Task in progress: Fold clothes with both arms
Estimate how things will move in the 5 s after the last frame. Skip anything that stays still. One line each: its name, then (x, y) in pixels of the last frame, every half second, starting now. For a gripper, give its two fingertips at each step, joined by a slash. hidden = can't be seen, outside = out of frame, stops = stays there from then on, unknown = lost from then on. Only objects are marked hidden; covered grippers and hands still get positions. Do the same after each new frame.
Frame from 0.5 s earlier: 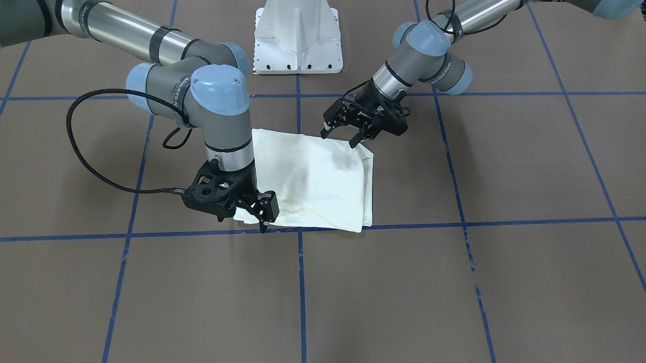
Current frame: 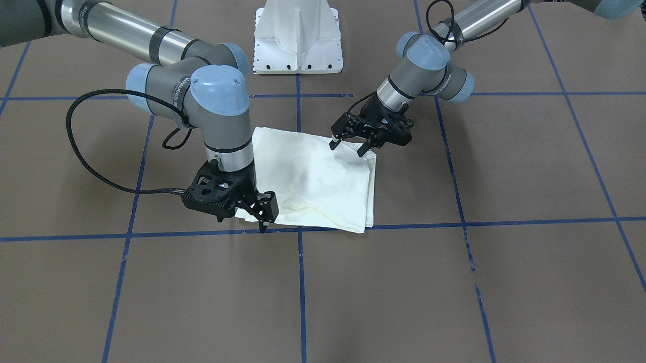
robot's left gripper: (357, 156)/(331, 149) (359, 158)/(333, 152) (361, 155)/(333, 148) (397, 147)/(361, 139) (512, 148)/(470, 137) outside/(623, 120) outside outside outside stops
robot's right gripper: (262, 231)/(224, 220) (263, 230)/(224, 220) (260, 227)/(220, 219) (190, 213)/(143, 211) (11, 175)/outside outside outside stops

